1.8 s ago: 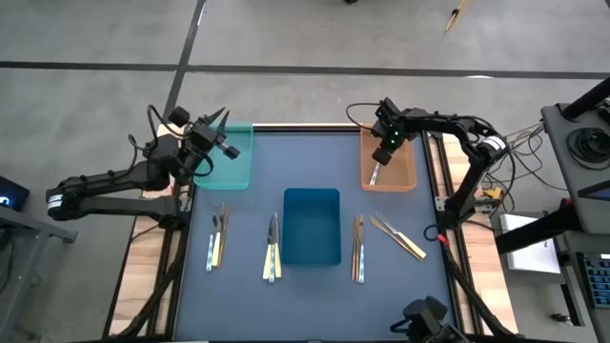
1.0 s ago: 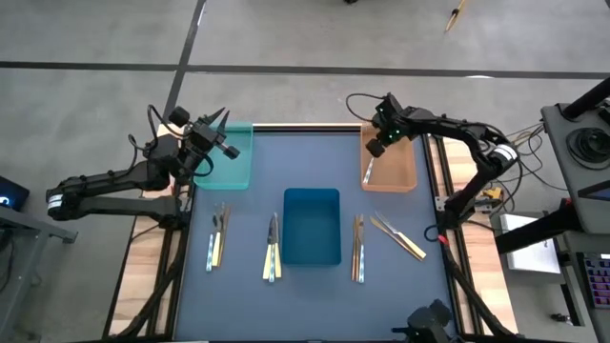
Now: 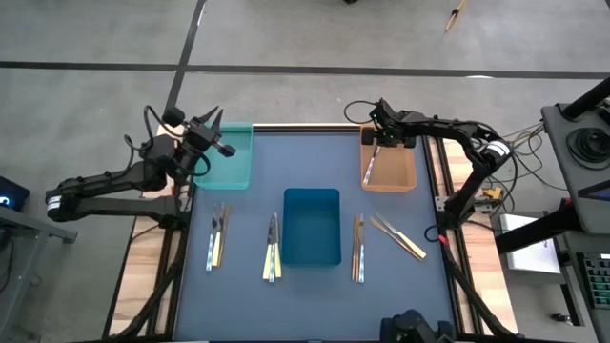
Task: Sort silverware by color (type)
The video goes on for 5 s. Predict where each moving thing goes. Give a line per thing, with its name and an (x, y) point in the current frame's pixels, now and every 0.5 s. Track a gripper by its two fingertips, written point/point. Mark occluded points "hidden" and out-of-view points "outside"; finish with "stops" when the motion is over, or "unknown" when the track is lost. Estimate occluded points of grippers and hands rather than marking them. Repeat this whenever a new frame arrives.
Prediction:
robot's left gripper: (219, 107)/(222, 109) (219, 107)/(221, 109) (219, 107)/(222, 109) (219, 107)/(221, 109) (219, 107)/(222, 109) (219, 107)/(222, 109) (219, 107)/(221, 108) (219, 107)/(221, 108) (219, 107)/(221, 108) (220, 107)/(222, 108) (252, 123)/(254, 125)
robot's right gripper: (382, 142)/(382, 142) (379, 146)/(379, 146) (375, 144)/(376, 144) (380, 144)/(380, 144) (379, 146)/(379, 146) (376, 140)/(377, 140) (368, 149)/(368, 149) (369, 154)/(369, 154) (371, 154)/(371, 154) (368, 142)/(368, 142) (360, 130)/(360, 130)

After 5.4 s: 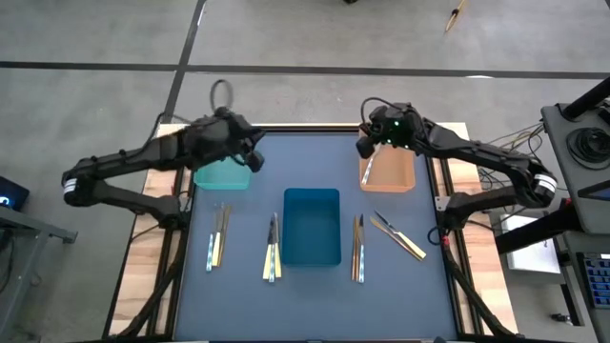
wooden chopstick: (224, 235) (224, 235) (224, 235) (224, 235) (224, 235) (224, 235) (224, 235) (225, 235) (226, 235) (227, 235) (231, 213)
robot's left gripper: (264, 129)/(265, 131) (236, 174)/(238, 175) (238, 209)/(240, 210) (226, 221)/(228, 222) (223, 227)/(225, 228) (223, 228)/(227, 230) (226, 232)/(230, 234) (227, 232)/(231, 234) (227, 233)/(230, 234) (229, 234)/(230, 234) (234, 224)/(234, 224)

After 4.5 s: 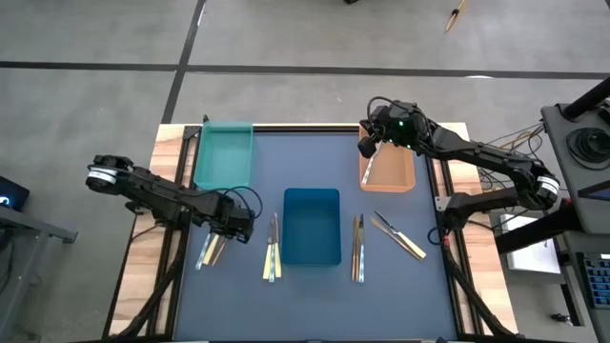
wooden chopstick: (227, 235) (231, 213) (235, 191) (230, 161) (230, 145) (232, 146) (233, 151) stops
robot's left gripper: (229, 234)/(230, 234) (234, 224)/(234, 224) (238, 183)/(238, 183) (229, 156)/(229, 156) (231, 145)/(231, 145) (233, 147)/(233, 147) stops

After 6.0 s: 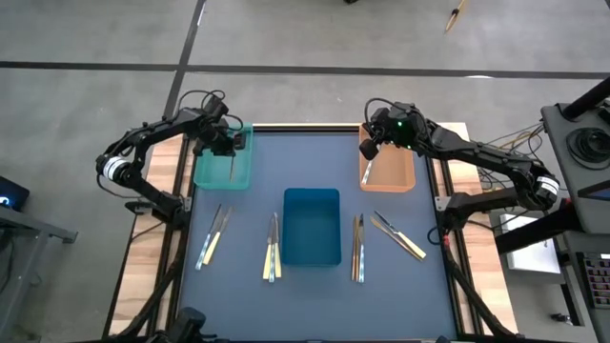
wooden chopstick: (233, 156) (234, 157) (236, 157) (238, 157) (244, 159) stops
robot's left gripper: (234, 156)/(234, 156) (235, 154)/(235, 154) (237, 157)/(237, 157) (238, 156)/(239, 156) (237, 156)/(239, 155) (242, 132)/(244, 133) (261, 138)/(263, 139) (262, 146)/(263, 148) stops
robot's right gripper: (362, 125)/(362, 125) (362, 124)/(362, 124) (362, 123)/(362, 123) (362, 123)/(362, 123) (362, 123)/(362, 123) (362, 124)/(362, 124) (352, 159)/(352, 159) (362, 191)/(362, 191) (389, 215)/(389, 215) (406, 224)/(406, 224) (404, 231)/(405, 229)

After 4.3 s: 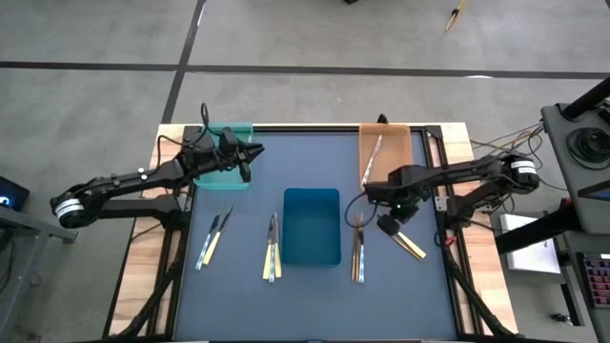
knife with pale yellow handle: (400, 234) (400, 234) (400, 234) (400, 234) (400, 234) (400, 233) (388, 212) (361, 199) (334, 205) (306, 212) (312, 218)
robot's left gripper: (263, 146)/(264, 148) (263, 146)/(264, 148) (263, 146)/(264, 148) (263, 145)/(264, 147) (263, 145)/(264, 147) (263, 145)/(264, 147) (263, 145)/(264, 146) (263, 143)/(264, 145) (257, 139)/(258, 141) (246, 141)/(247, 144) (242, 145)/(243, 147)
robot's right gripper: (404, 221)/(404, 221) (407, 228)/(407, 228) (398, 234)/(402, 229) (399, 236)/(403, 232) (401, 236)/(404, 232) (401, 234)/(402, 233) (389, 216)/(390, 215) (360, 203)/(361, 202) (320, 204)/(321, 204) (306, 213)/(307, 213) (313, 220)/(314, 220)

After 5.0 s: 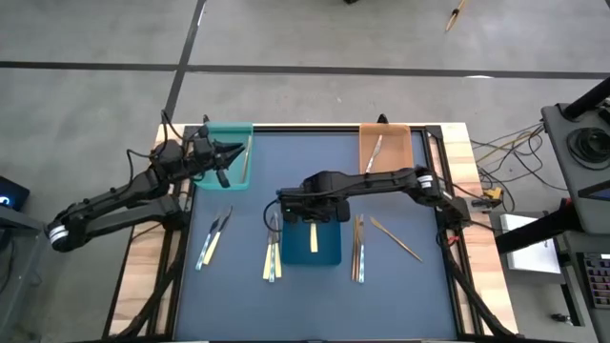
knife with pale yellow handle: (312, 217) (318, 223) (320, 224) (319, 225) (321, 226) (323, 227) stops
robot's left gripper: (243, 145)/(244, 147) (237, 145)/(238, 147) (236, 145)/(237, 147) (236, 145)/(237, 147) (236, 145)/(237, 148) (235, 145)/(236, 148) (234, 145)/(235, 147) (234, 145)/(235, 147) (234, 147)/(235, 149) (240, 173)/(240, 175) (243, 174)/(242, 175)
robot's right gripper: (313, 220)/(314, 220) (319, 224)/(321, 224) (321, 225)/(323, 225) (318, 226)/(319, 226) (322, 227)/(323, 227) (325, 228)/(326, 228) (325, 229)/(328, 229) (319, 230)/(324, 229) (312, 225)/(315, 223) (307, 224)/(307, 220) (314, 210)/(313, 206)

